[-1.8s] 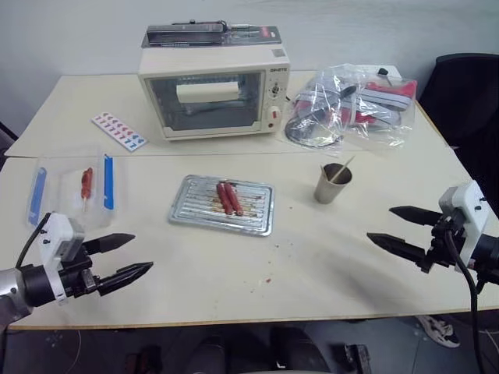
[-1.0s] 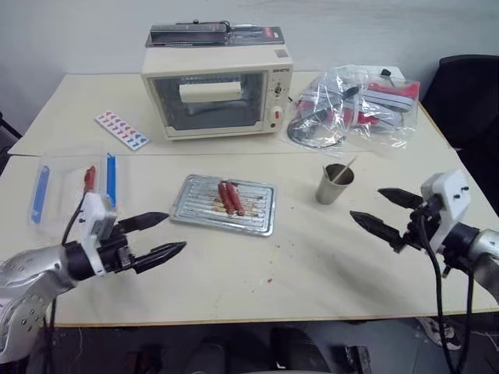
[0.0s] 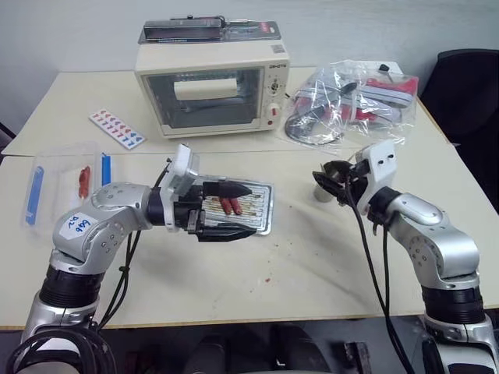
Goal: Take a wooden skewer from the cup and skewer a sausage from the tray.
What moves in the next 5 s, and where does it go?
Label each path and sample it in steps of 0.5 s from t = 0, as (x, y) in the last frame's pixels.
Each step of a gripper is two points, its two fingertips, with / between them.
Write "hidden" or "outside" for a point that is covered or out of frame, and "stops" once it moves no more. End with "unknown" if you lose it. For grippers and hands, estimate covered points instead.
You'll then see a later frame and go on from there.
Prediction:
wooden skewer: (326, 179) (330, 173) (350, 139) (331, 132) (306, 144) (301, 146) (299, 146) (298, 143) (265, 143) (204, 159) (166, 164)
left gripper: (253, 192)/(257, 230) (253, 187)/(258, 225) (250, 179)/(260, 215) (264, 160)/(281, 193) (281, 149)/(295, 169) (289, 146)/(299, 157) (293, 145)/(299, 152) (290, 145)/(293, 149) (249, 149)/(251, 153) (189, 163)/(192, 167) (153, 166)/(156, 169)
right gripper: (324, 166)/(313, 172) (330, 159)/(325, 163) (358, 118)/(355, 122) (346, 106)/(343, 110) (323, 121)/(321, 125) (321, 124)/(319, 128) (321, 124)/(319, 128) (320, 123)/(320, 130) (304, 136)/(309, 153) (268, 177)/(263, 190) (242, 201)/(230, 213)

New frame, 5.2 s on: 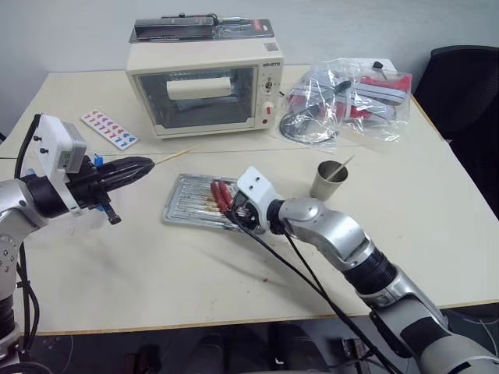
wooden skewer: (165, 159) (174, 152) (171, 153) (173, 154) (176, 154) (178, 154) (193, 182) (208, 204) (216, 208) (222, 212) (220, 206)
red sausage: (228, 197) (224, 196) (224, 196) (223, 193) (222, 190) (221, 188) (269, 213) (287, 213) stops
left gripper: (153, 161)/(155, 164) (155, 155)/(157, 159) (154, 156)/(157, 160) (158, 156)/(160, 160) (160, 156)/(163, 160) (163, 156)/(165, 160) (177, 181)/(179, 185) (187, 199)/(188, 205) (194, 203)/(194, 208) (200, 206)/(200, 211) (197, 202)/(197, 206)
right gripper: (238, 200)/(225, 213) (235, 203)/(230, 209) (235, 203)/(231, 207) (235, 199)/(231, 204) (235, 196)/(231, 201) (235, 193)/(231, 198) (288, 209)/(285, 220) (306, 208)/(303, 221) stops

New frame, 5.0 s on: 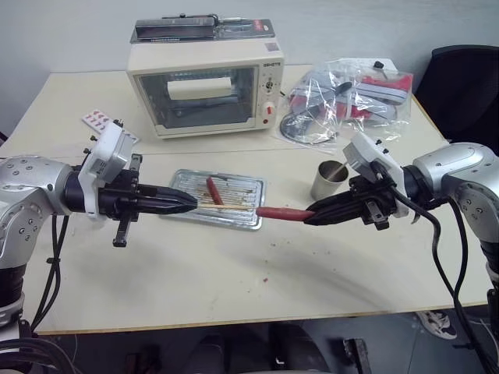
wooden skewer: (220, 206) (220, 208) (225, 209) (226, 209) (219, 206) (221, 206) (223, 206) (234, 209) (239, 215) (215, 203) (159, 201)
red sausage: (286, 214) (285, 213) (282, 213) (283, 211) (288, 210) (287, 212) (285, 213) (281, 214) (278, 221) (249, 199) (179, 192)
left gripper: (197, 202)/(197, 206) (197, 203)/(197, 208) (202, 204)/(202, 209) (204, 203)/(204, 209) (197, 201)/(197, 206) (198, 201)/(198, 206) (200, 201)/(200, 207) (211, 202)/(211, 208) (217, 208)/(217, 214) (195, 203)/(195, 209) (135, 199)/(141, 201)
right gripper: (306, 209)/(303, 223) (306, 208)/(303, 222) (303, 208)/(300, 222) (304, 207)/(301, 221) (308, 206)/(305, 220) (307, 208)/(304, 221) (306, 209)/(302, 223) (302, 210)/(299, 224) (291, 214)/(296, 234) (295, 169)/(296, 204) (285, 162)/(284, 199)

